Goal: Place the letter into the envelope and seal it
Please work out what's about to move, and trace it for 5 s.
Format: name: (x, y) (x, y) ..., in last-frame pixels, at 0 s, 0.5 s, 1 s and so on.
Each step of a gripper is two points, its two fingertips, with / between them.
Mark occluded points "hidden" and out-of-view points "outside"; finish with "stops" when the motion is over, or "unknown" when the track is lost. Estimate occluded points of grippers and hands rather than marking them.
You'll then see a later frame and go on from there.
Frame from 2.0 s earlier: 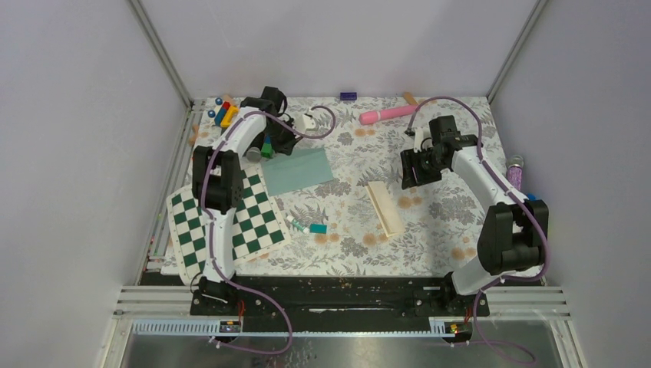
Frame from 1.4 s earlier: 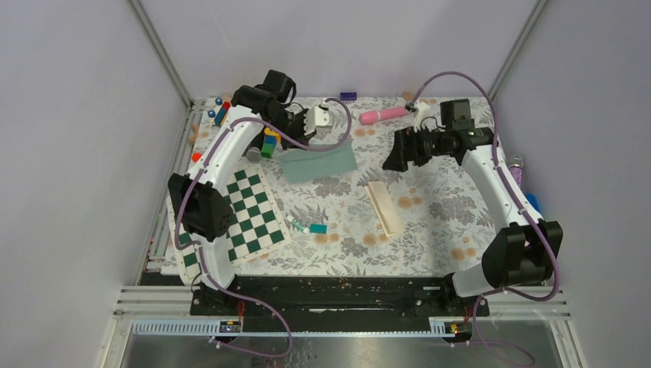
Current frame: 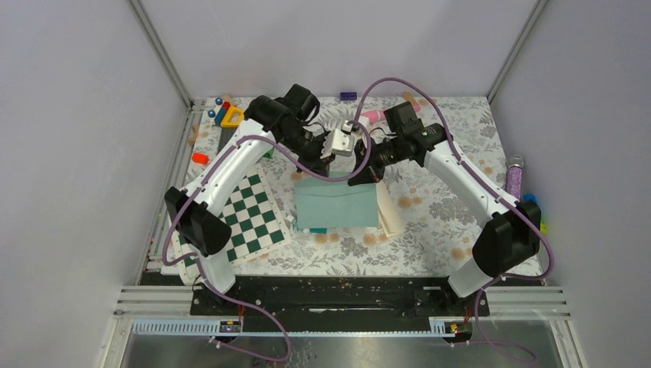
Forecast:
teal envelope: (337, 201) (341, 191) (353, 134) (351, 128) (352, 122) (351, 128) (351, 148) (357, 176) stops
robot's left gripper: (329, 175)/(329, 176) (290, 116)/(303, 141) (301, 123)/(311, 130) (333, 124)/(335, 130) (338, 130)/(340, 133) (340, 132)/(340, 132) (337, 155)/(337, 155) (341, 182)/(341, 182) stops
robot's right gripper: (349, 183)/(349, 183) (352, 176)/(352, 176) (375, 127)/(375, 127) (373, 133)/(373, 133) (379, 121)/(379, 121) (375, 125)/(379, 128) (368, 137)/(380, 133) (361, 153)/(370, 147) (362, 164)/(363, 162) stops

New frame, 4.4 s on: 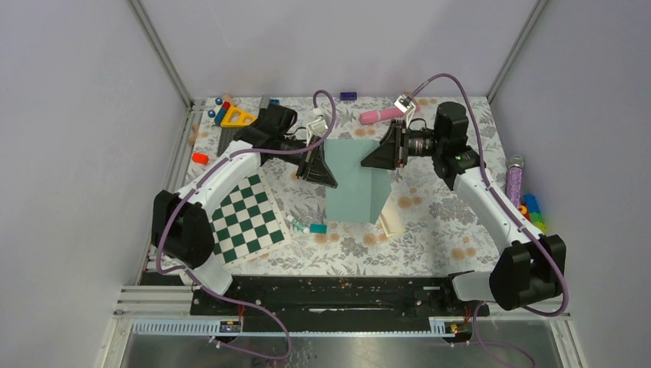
teal envelope: (357, 181) (355, 178) (358, 178) (358, 179) (359, 178) (358, 182) (357, 186) (356, 188) (358, 192) (357, 196) (355, 197)
robot's right gripper: (361, 162)/(362, 159) (363, 160)/(363, 160) (361, 158)/(361, 158) (360, 157)/(360, 157) (360, 158)/(360, 157) (359, 160)/(359, 160) (359, 166)/(358, 164) (358, 170)/(357, 166) (352, 172)/(350, 166) (349, 179)/(350, 169) (350, 184)/(353, 171)

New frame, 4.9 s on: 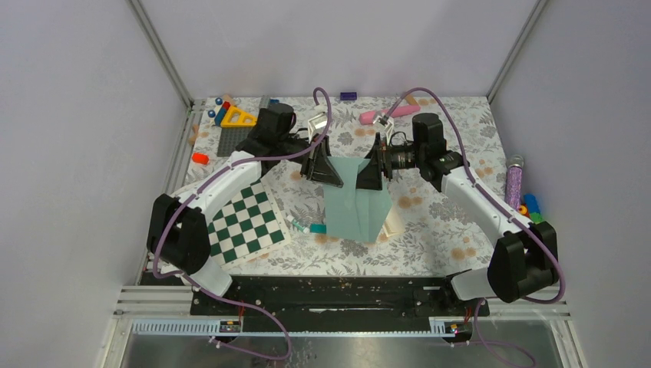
teal envelope: (356, 198) (351, 194) (346, 187) (335, 173) (322, 169) (326, 175) (329, 179) stops
robot's left gripper: (345, 181)/(344, 183) (343, 180)/(342, 180) (338, 168)/(338, 169) (331, 154)/(331, 154) (317, 151)/(317, 151) (324, 154)/(326, 153) (314, 148)/(327, 147) (292, 134)/(309, 135) (291, 139)/(308, 139) stops
robot's right gripper: (349, 185)/(353, 172) (356, 179)/(360, 167) (367, 179)/(373, 166) (391, 190)/(405, 170) (399, 250)/(405, 222) (393, 240)/(400, 213) (395, 234)/(404, 208) (382, 218)/(395, 194) (384, 222)/(395, 200) (387, 225)/(394, 209) (396, 211)/(396, 211)

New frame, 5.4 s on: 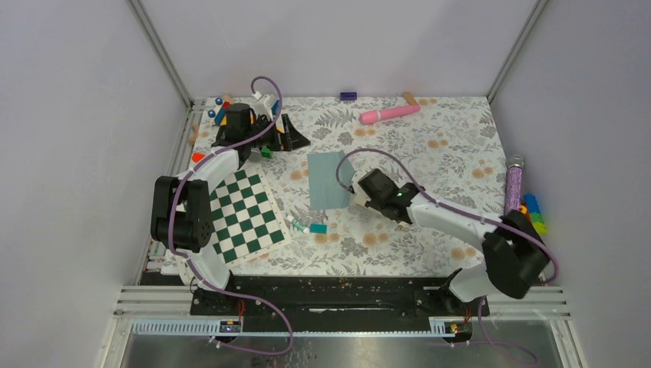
folded cream letter: (381, 203) (370, 170) (368, 130) (355, 133) (352, 138) (349, 142) (347, 147) (349, 150) (350, 151) (349, 161) (352, 175)
robot's left gripper: (294, 141)/(310, 141) (323, 136)/(327, 139) (348, 148)/(343, 153) (352, 147)/(347, 154) (351, 151)/(351, 151) (350, 150)/(350, 150) (352, 153)/(352, 153) (354, 155)/(354, 155) (339, 143)/(335, 148) (301, 140)/(314, 139) (303, 170)/(320, 164)
robot's right gripper: (396, 201)/(396, 201) (392, 175)/(392, 175) (378, 142)/(378, 142) (361, 151)/(361, 151) (356, 160)/(356, 160) (368, 152)/(373, 147) (354, 152)/(357, 147) (353, 150)/(353, 150) (355, 151)/(355, 151) (349, 162)/(349, 162) (353, 170)/(353, 170)

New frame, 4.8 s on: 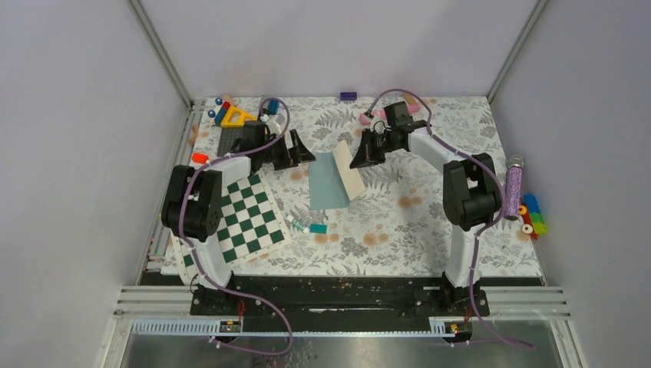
folded cream letter: (349, 171) (356, 182) (356, 185) (353, 183) (349, 180) (352, 170) (353, 175) stops
robot's left gripper: (299, 164)/(316, 158) (298, 175)/(317, 169) (298, 175)/(317, 170) (305, 173)/(323, 168) (307, 173)/(326, 168) (310, 172)/(328, 167) (315, 170)/(332, 165) (318, 172)/(332, 167) (301, 161)/(320, 155) (305, 164)/(326, 159) (306, 161)/(328, 156)
robot's right gripper: (351, 167)/(351, 167) (358, 179)/(358, 179) (362, 184)/(362, 184) (358, 175)/(358, 175) (354, 178)/(354, 178) (354, 167)/(354, 167) (357, 173)/(357, 173) stops

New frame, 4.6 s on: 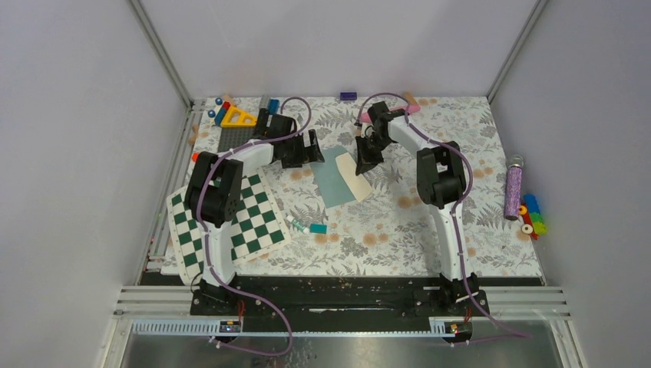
teal envelope: (336, 176) (337, 177) (342, 178) (346, 178) (351, 174) stops
folded cream letter: (354, 177) (355, 178) (358, 178) (362, 180) (365, 177) (366, 175) (366, 175) (366, 174) stops
robot's left gripper: (301, 165)/(323, 160) (310, 160)/(331, 156) (316, 161)/(336, 155) (324, 166)/(338, 158) (327, 169)/(341, 161) (332, 172)/(345, 163) (336, 175)/(350, 165) stops
robot's right gripper: (358, 174)/(358, 174) (360, 175)/(360, 175) (360, 176)/(360, 176) (361, 183)/(361, 183) (365, 173)/(365, 173) (366, 174)/(366, 174) (366, 173)/(366, 173) stops

